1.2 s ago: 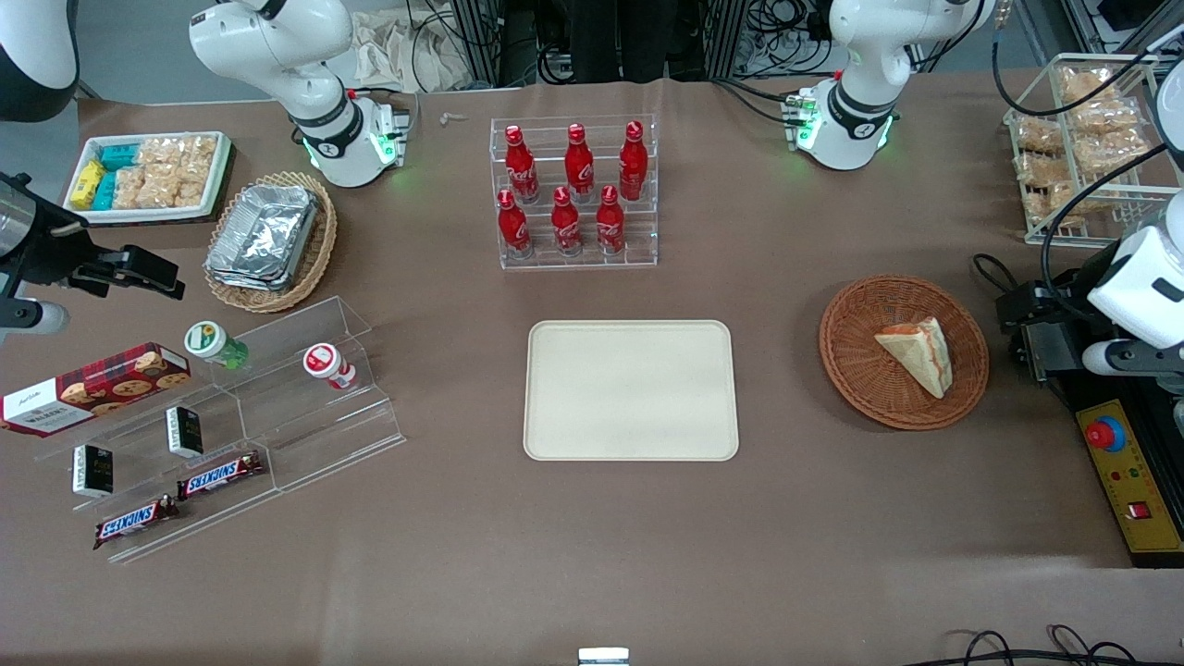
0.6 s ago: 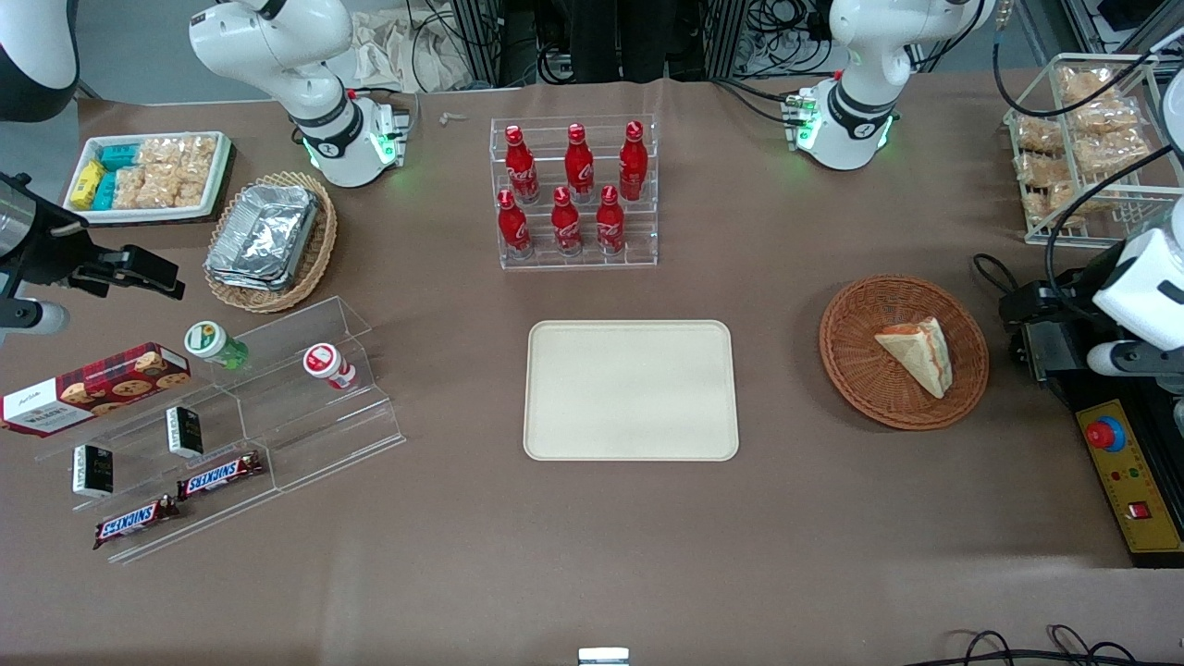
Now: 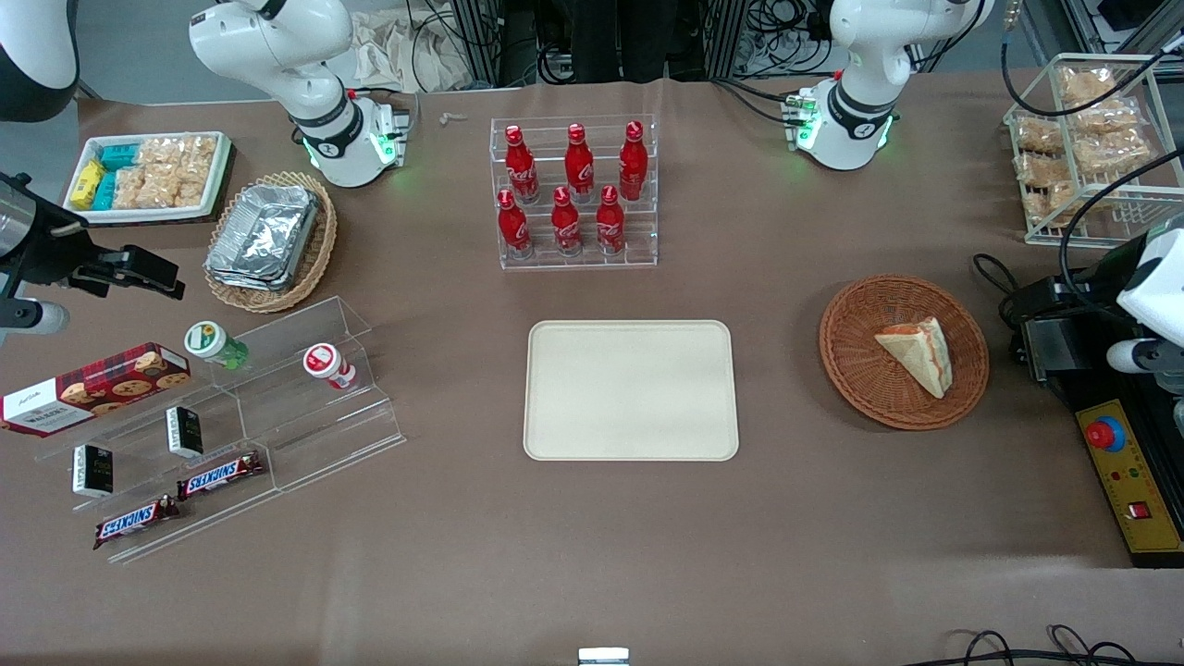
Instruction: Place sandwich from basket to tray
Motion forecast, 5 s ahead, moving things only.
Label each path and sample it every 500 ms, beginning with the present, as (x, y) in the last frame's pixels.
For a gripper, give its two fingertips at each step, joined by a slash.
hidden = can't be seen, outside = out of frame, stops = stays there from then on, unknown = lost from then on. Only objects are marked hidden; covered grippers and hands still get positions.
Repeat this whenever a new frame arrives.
triangular sandwich: (918, 353) (918, 353) (918, 353) (918, 353) (918, 353) (918, 353) (918, 353) (920, 352) (937, 347) (913, 350) (884, 353)
gripper: (1016, 317)/(1094, 314) (1000, 312)/(1075, 308) (975, 305)/(1041, 295) (939, 317)/(995, 303) (917, 334)/(968, 315) (904, 343)/(949, 319) (900, 355)/(940, 330) (910, 349)/(924, 337) (936, 337)/(945, 330) (940, 337)/(949, 331) (871, 335)/(881, 331)

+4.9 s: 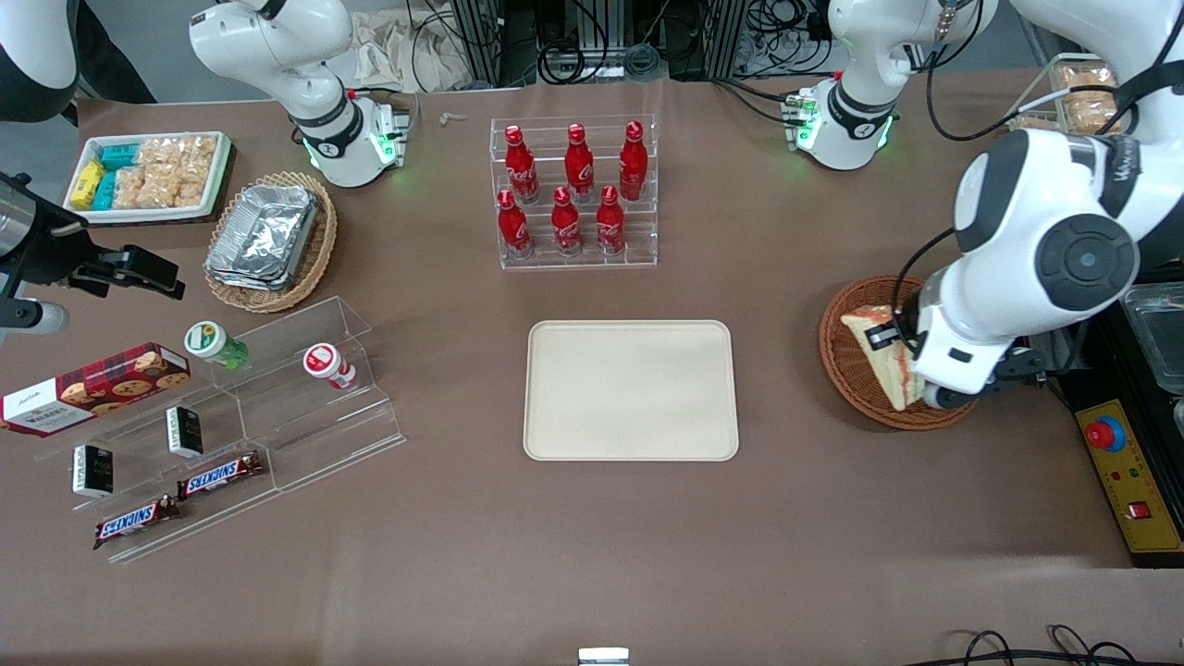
triangular sandwich: (884, 353) hidden hidden hidden hidden (703, 401) stops
gripper: (886, 336)/(896, 332) (789, 323)/(799, 322) (716, 356)/(725, 355) (703, 378)/(711, 378) (694, 382)/(720, 382) (718, 394)/(771, 391) (838, 380)/(902, 382) (918, 347)/(992, 348) (965, 340)/(1041, 335) (979, 341)/(1056, 334) (1013, 337)/(1093, 333)

